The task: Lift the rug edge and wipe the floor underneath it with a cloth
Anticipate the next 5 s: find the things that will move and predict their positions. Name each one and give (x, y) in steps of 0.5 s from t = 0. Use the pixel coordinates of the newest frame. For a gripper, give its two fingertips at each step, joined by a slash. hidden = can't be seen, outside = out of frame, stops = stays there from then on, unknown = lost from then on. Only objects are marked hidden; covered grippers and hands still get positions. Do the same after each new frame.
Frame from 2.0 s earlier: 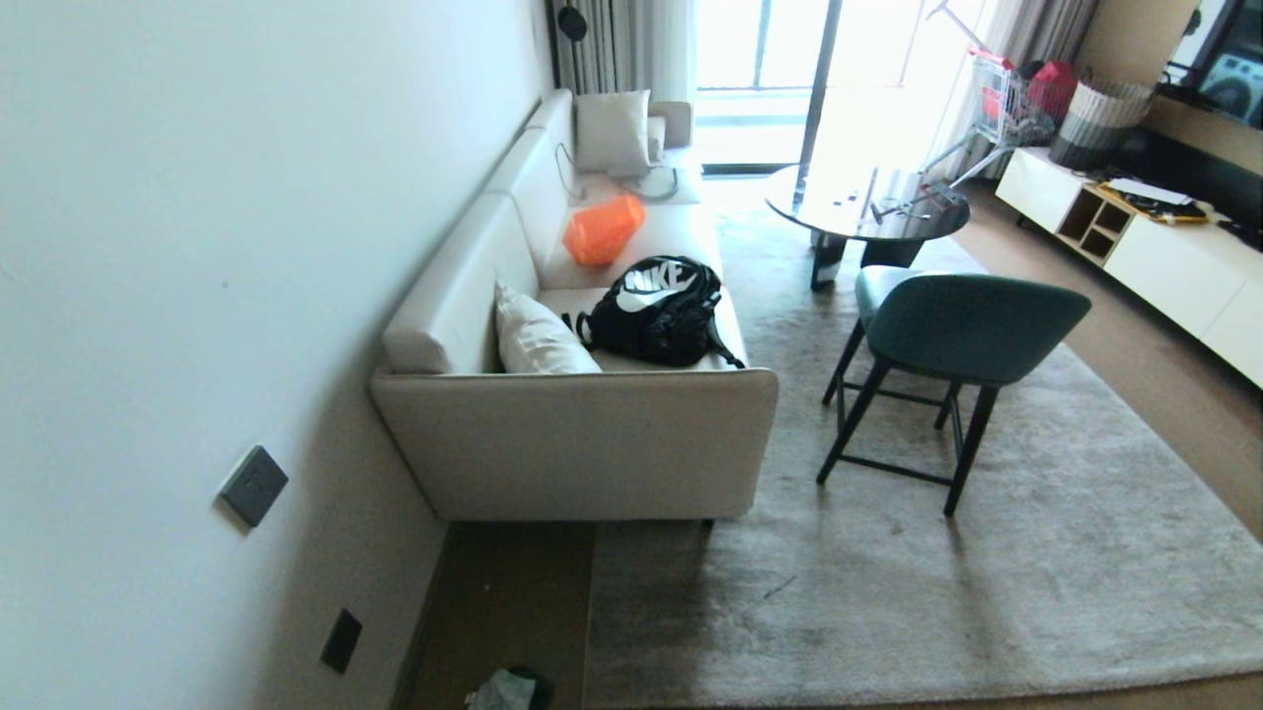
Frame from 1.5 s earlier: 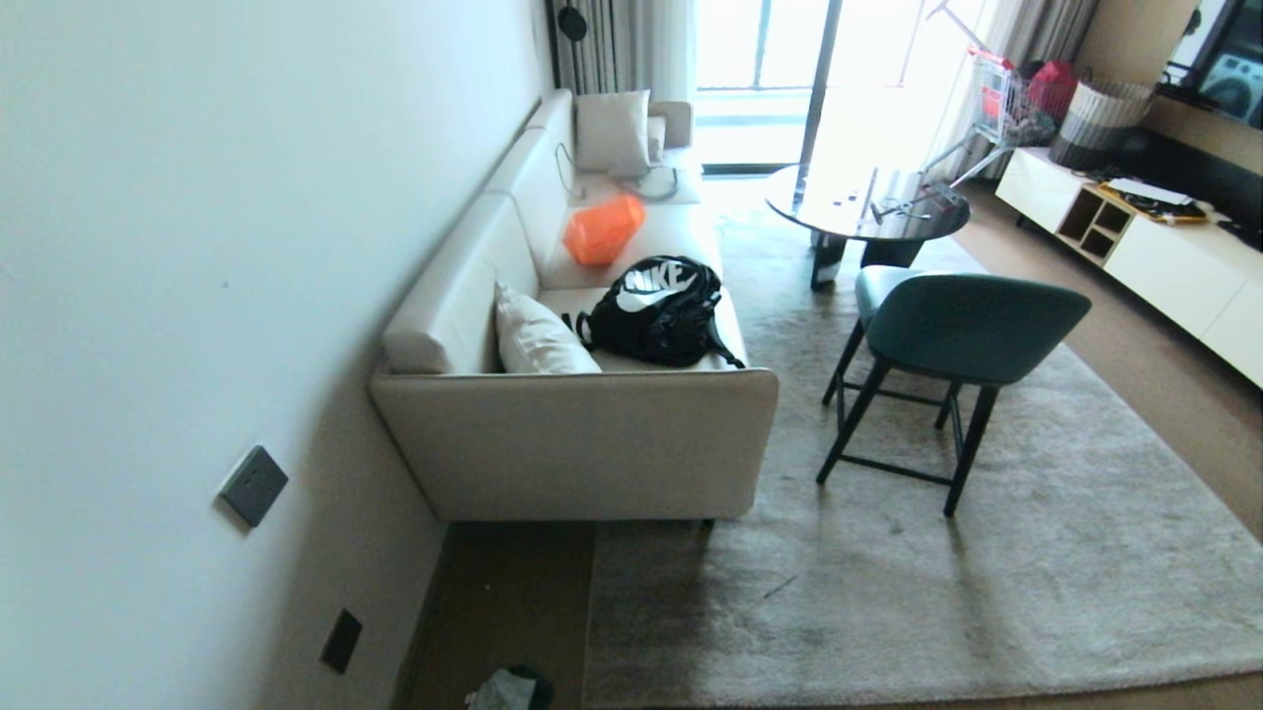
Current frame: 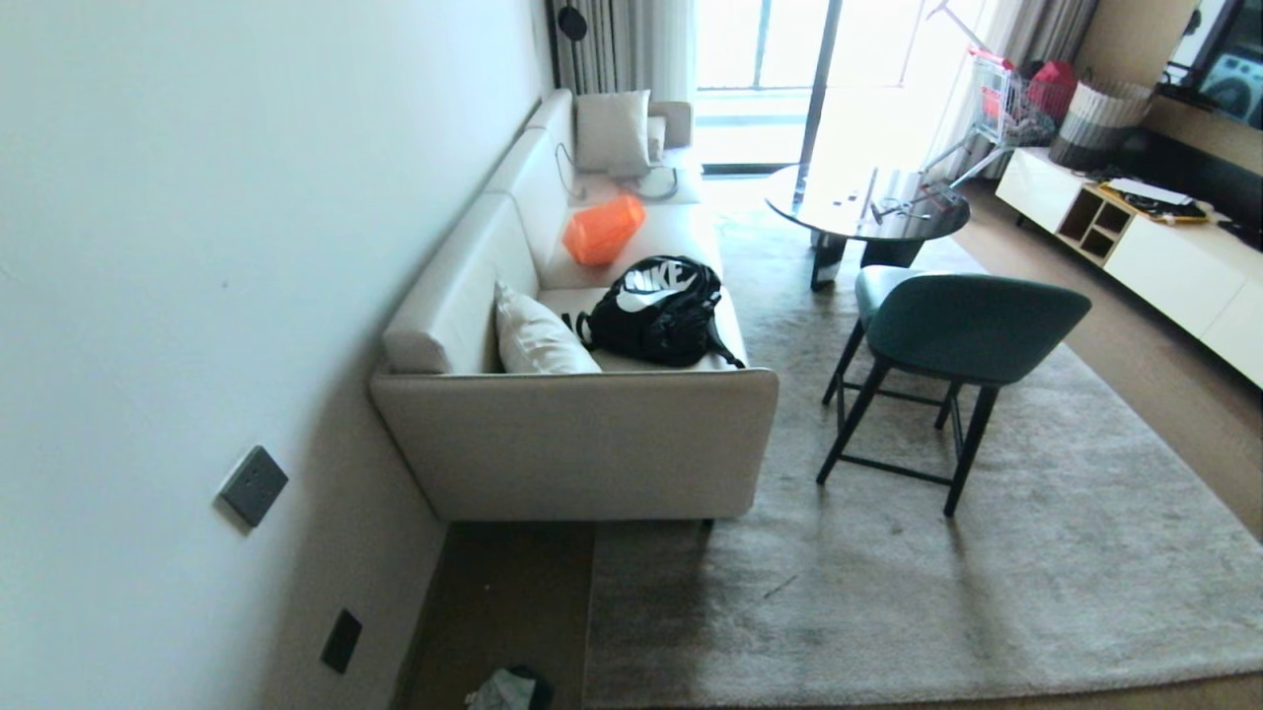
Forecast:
gray and dark green cloth: (507, 698) (507, 698) (506, 697) (505, 696) (503, 692) (499, 686) (491, 675) (483, 663) (476, 651) stops

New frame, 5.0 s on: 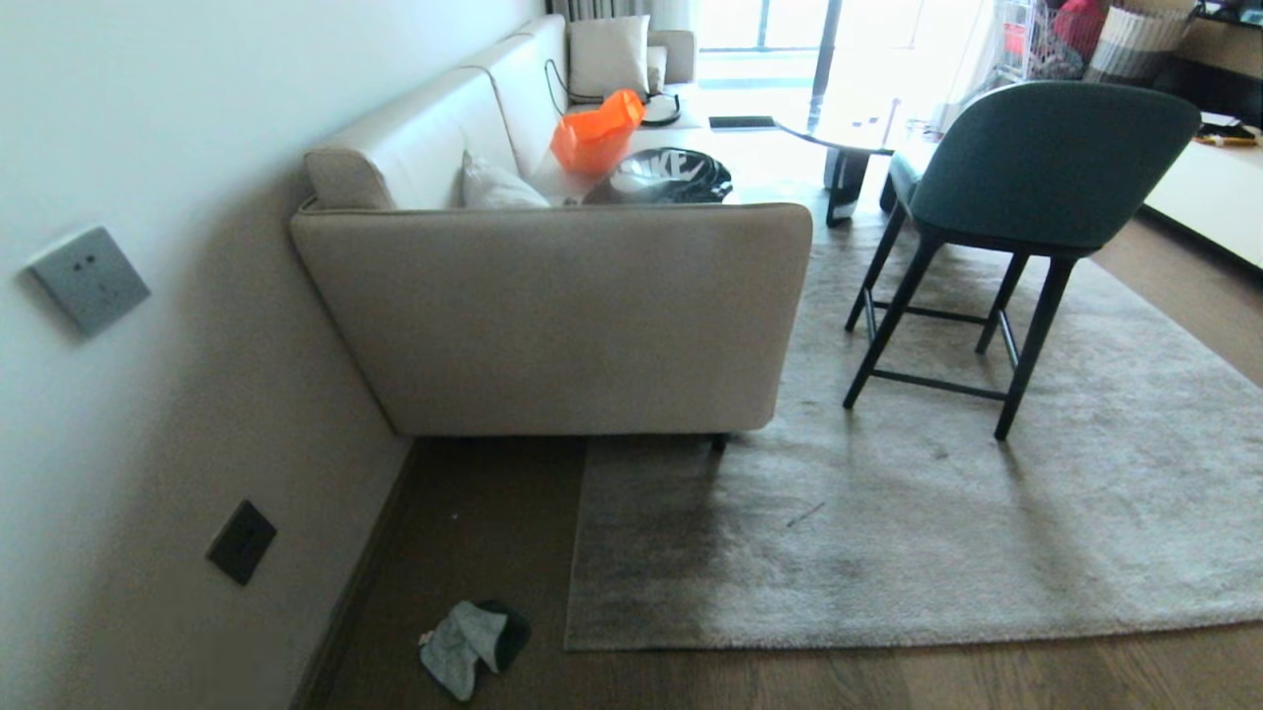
gray and dark green cloth: (472, 645) (472, 645) (472, 645) (472, 645) (472, 645) (471, 633) (469, 606) (467, 579) (462, 552) (456, 526) (447, 503)

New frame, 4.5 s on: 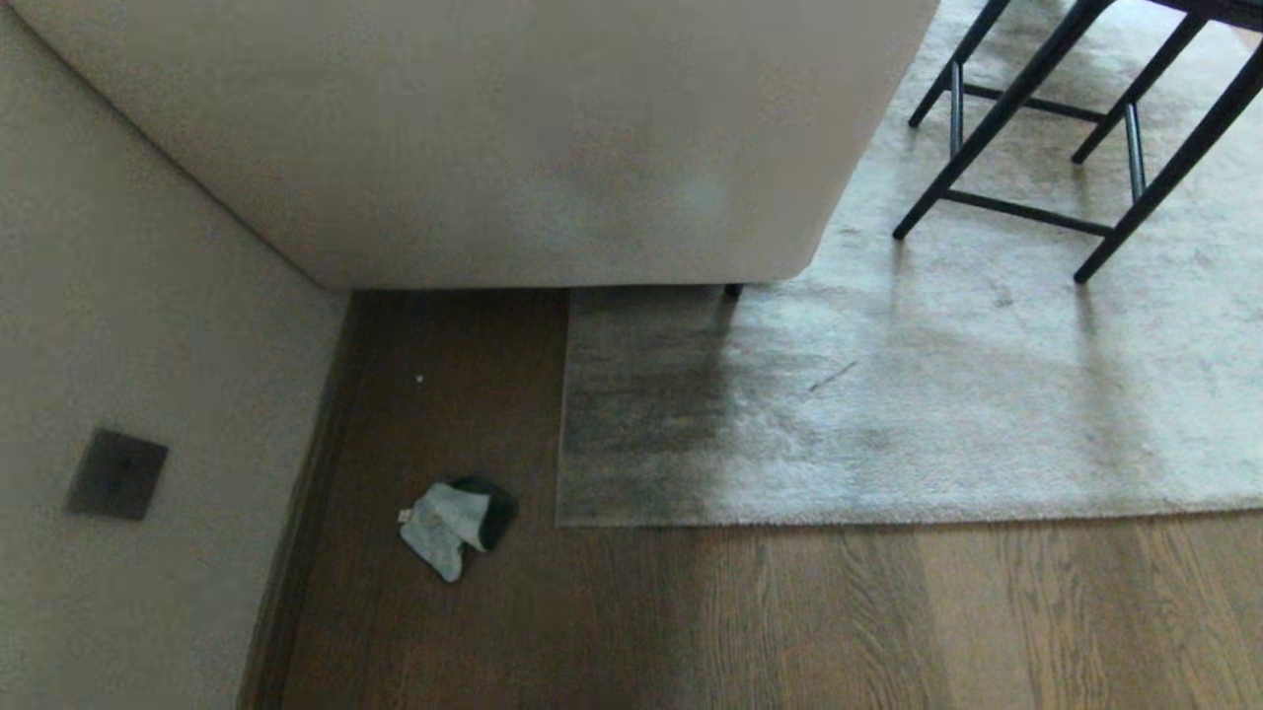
gray and dark green cloth: (456, 525) (446, 501) (437, 477) (425, 453) (410, 432) (392, 410) (366, 391) (350, 379) stops

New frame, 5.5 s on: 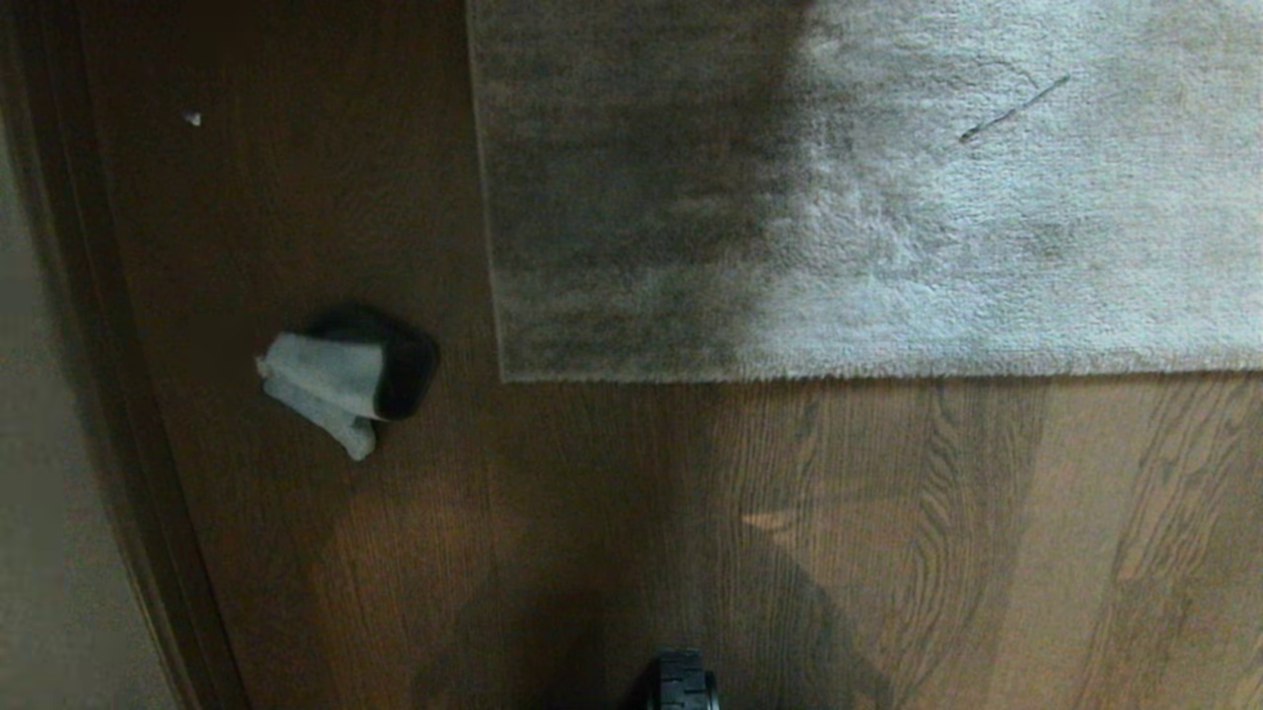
robot's left gripper: outside outside (129, 630)/(133, 631) (155, 509)/(159, 509) (160, 463)/(164, 463) (173, 410)/(177, 410) (179, 402)/(251, 403) (194, 384)/(298, 383) (225, 366)/(333, 364) (249, 374)/(352, 371) (264, 368)/(363, 366)

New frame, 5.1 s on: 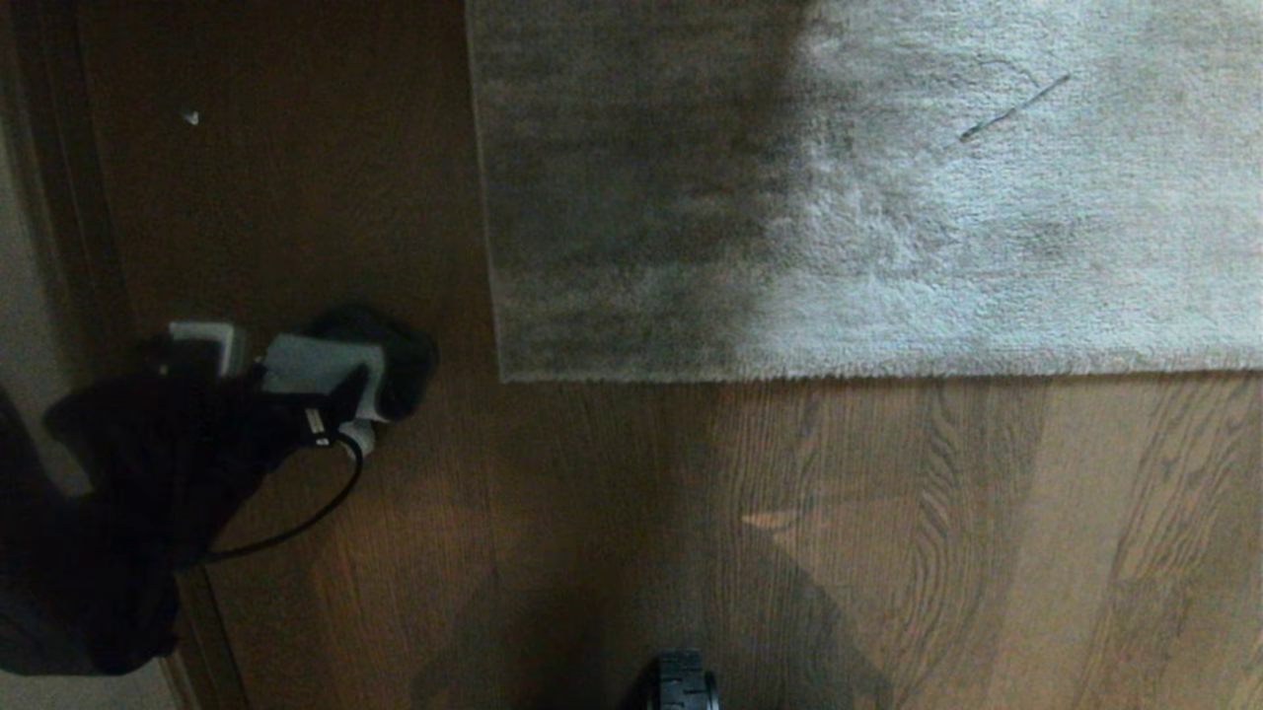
gray and dark green cloth: (347, 377) (347, 377) (347, 377) (343, 379) (323, 392) (303, 404) (271, 428) (251, 416) (243, 428) (248, 472) (253, 517)
robot's left gripper: (271, 365)/(369, 363) (284, 358)/(380, 357) (302, 364)/(366, 363) (330, 364)/(336, 364) (314, 369)/(320, 369) (283, 381)/(290, 381) (244, 427)/(251, 427) (219, 411)/(227, 411) (215, 425)/(223, 425) (228, 462)/(236, 463) (225, 508)/(232, 509)

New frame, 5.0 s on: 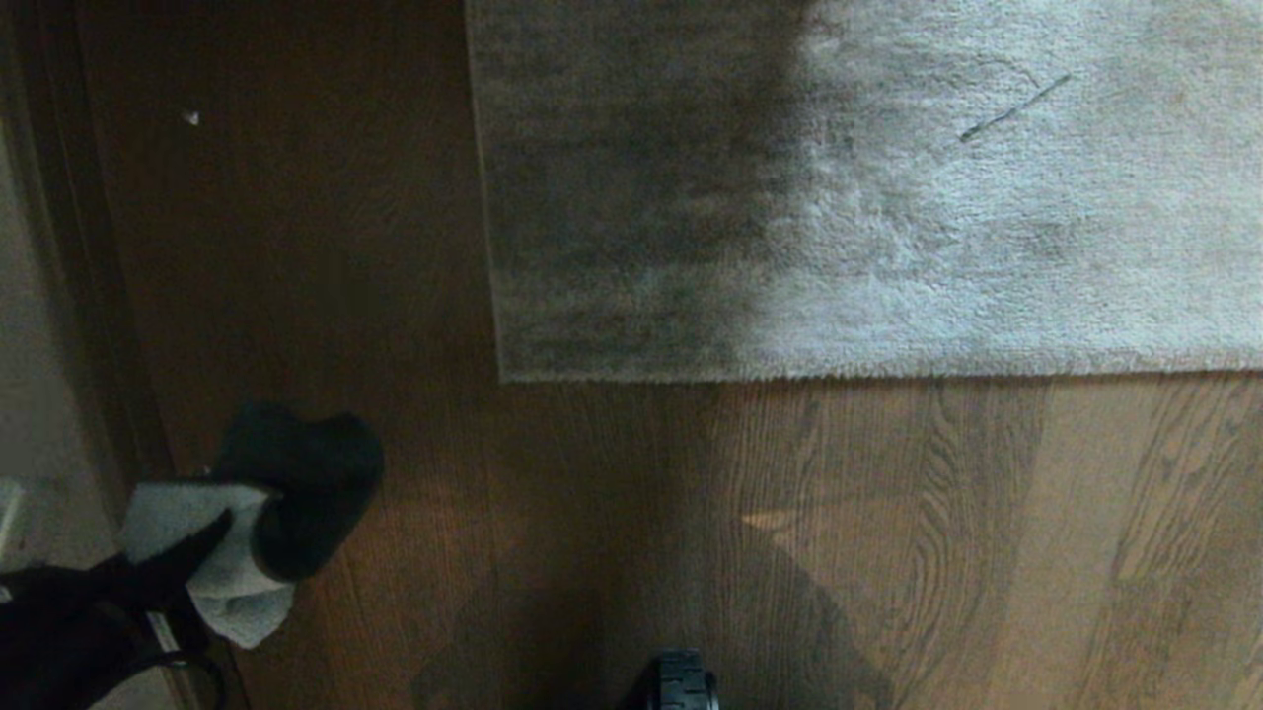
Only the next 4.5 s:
gray and dark green cloth: (253, 517) (236, 548) (217, 566) (198, 612) (184, 673) (181, 683) (178, 693) (163, 691) stops
robot's left gripper: (225, 508)/(232, 509) (205, 549)/(213, 550) (186, 558)/(194, 559) (161, 609)/(170, 610) (137, 687)/(146, 689) outside outside outside outside outside

